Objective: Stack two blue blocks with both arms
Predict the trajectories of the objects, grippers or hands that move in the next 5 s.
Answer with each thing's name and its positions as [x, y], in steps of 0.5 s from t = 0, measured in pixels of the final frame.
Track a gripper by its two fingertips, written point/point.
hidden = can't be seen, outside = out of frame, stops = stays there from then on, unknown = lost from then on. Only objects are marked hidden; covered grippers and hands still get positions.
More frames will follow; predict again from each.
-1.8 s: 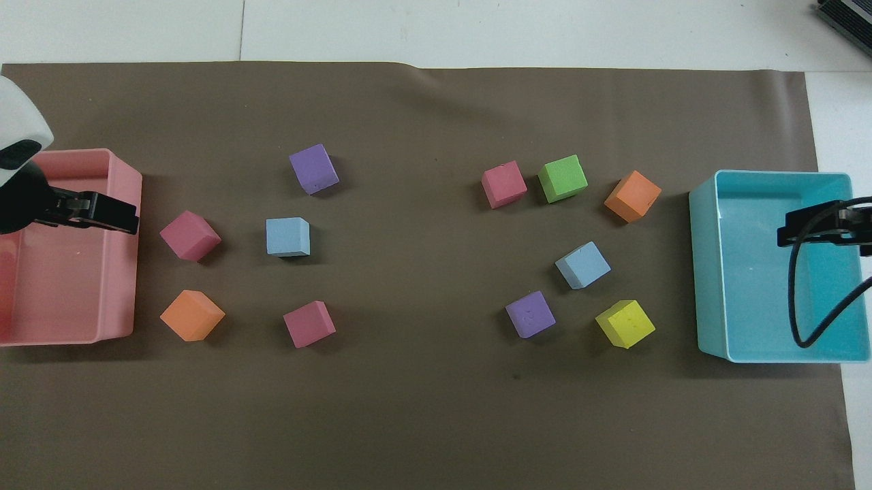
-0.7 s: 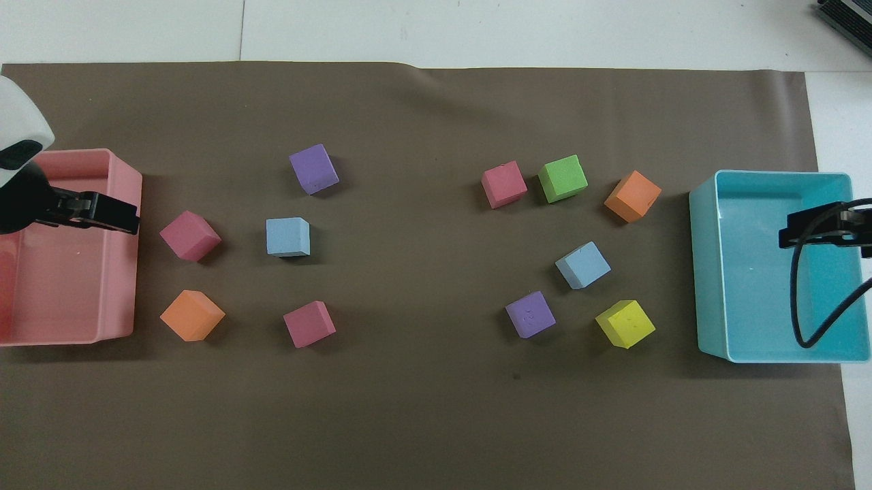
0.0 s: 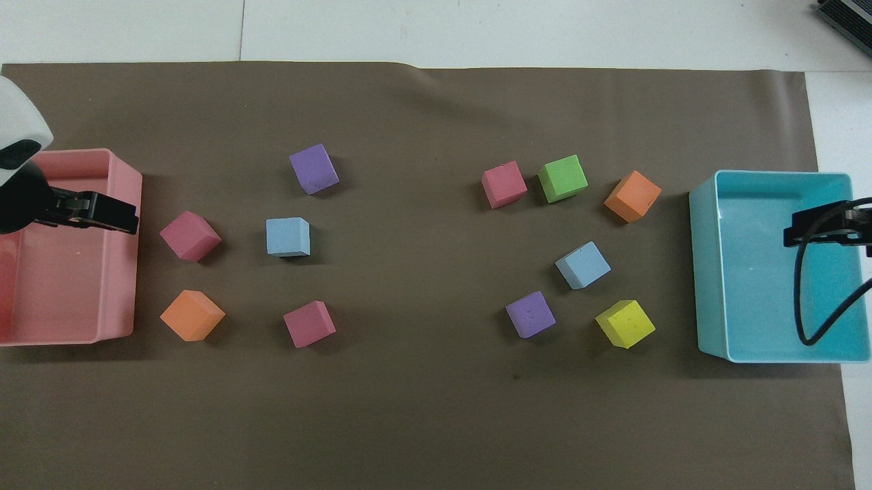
robot's right gripper: outside/[794, 236] outside/[795, 237] [864, 249]/[787, 241] [844, 245]/[767, 239] [843, 246]/[766, 240] [836, 249]/[760, 244] [776, 250]/[712, 255] [673, 232]/[624, 257] [629, 230]/[590, 259] [606, 243]/[571, 272] [600, 252]/[568, 283]

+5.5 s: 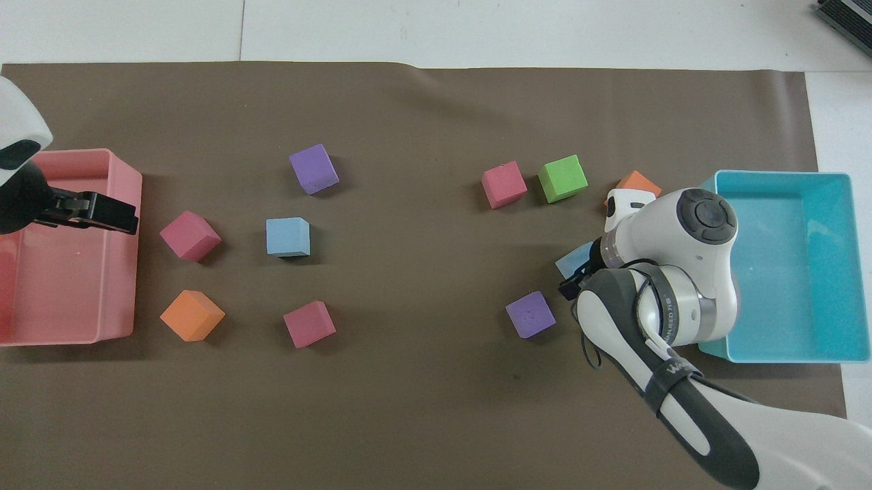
light blue block: [583, 265] [583, 265] [579, 265] [595, 257] [597, 249] [537, 252] [469, 257] hidden hidden hidden hidden
robot's right gripper: [598, 254]/[566, 284] [595, 259]/[567, 286] [590, 263]/[570, 282] [611, 257]/[589, 272] [621, 255]/[592, 262] [556, 249]/[525, 253] [482, 265]/[453, 268] [435, 276]/[407, 278] [429, 284]/[403, 290] [432, 283]/[402, 290] [438, 274]/[391, 285]

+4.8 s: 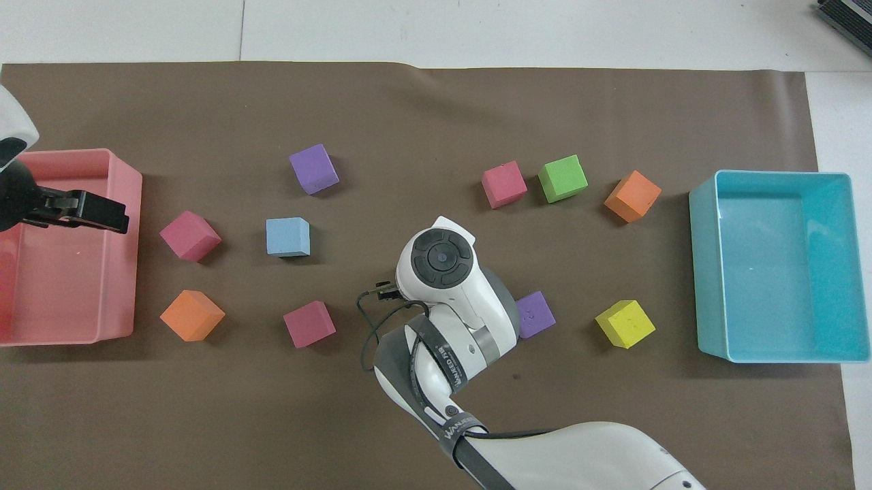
light blue block: [287, 237] [287, 237] [287, 237] [287, 237] [287, 237] [287, 237] [287, 237] [288, 237] [290, 236] [300, 214] [372, 230]
robot's left gripper: [116, 221]/[41, 216] [118, 220]/[43, 215] [120, 212]/[44, 206] [169, 197]/[101, 189] [259, 204]/[203, 193] [294, 217]/[244, 207] [303, 227]/[255, 220] [314, 236]/[268, 230] [303, 230]/[274, 229] [318, 211]/[285, 214] [404, 229]/[371, 232]
robot's right gripper: [440, 280]/[394, 290] [440, 266]/[391, 276] [478, 244]/[428, 246] [532, 233]/[494, 236] [514, 236]/[498, 234] [496, 246]/[495, 246] [476, 263]/[475, 263] [469, 271]/[468, 271] [468, 277]/[468, 277] [462, 278]/[462, 278] [461, 279]/[461, 279]

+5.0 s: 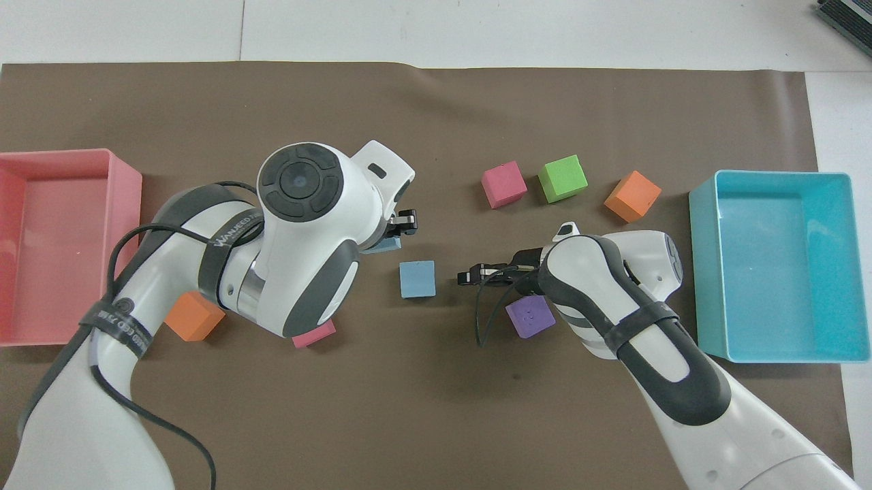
light blue block: [379, 231] [406, 241] [418, 269] [417, 277] stops
robot's left gripper: [409, 229]/[376, 232] [436, 253]/[403, 253] [433, 268]/[401, 268] [432, 276]/[400, 275] [430, 276]/[399, 275] [435, 275]/[394, 274] [435, 275]/[393, 274] [431, 278]/[399, 277] stops

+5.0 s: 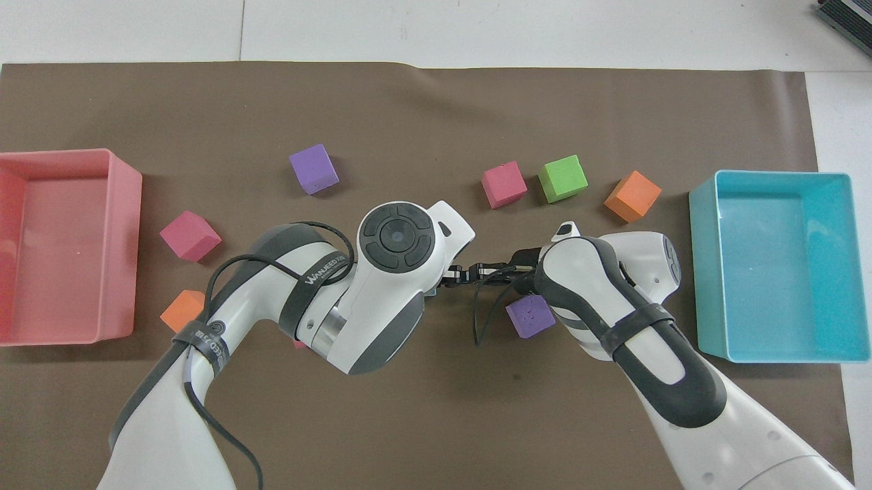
robot's left gripper: [431, 278]/[400, 277] [438, 279]/[397, 278] [443, 277]/[390, 276] [395, 253]/[337, 255] [260, 235]/[194, 232] [168, 223]/[95, 218] [156, 219]/[83, 216] [130, 219]/[54, 218] [127, 223]/[50, 222] stops
robot's right gripper: [461, 277]/[461, 277] [461, 277]/[461, 277] [461, 277]/[461, 277] [463, 271]/[463, 271] [493, 250]/[473, 250] [587, 230]/[549, 242] [682, 228]/[632, 243] [742, 227]/[679, 240] [826, 233]/[752, 244] [861, 241]/[783, 251] outside/[795, 256]

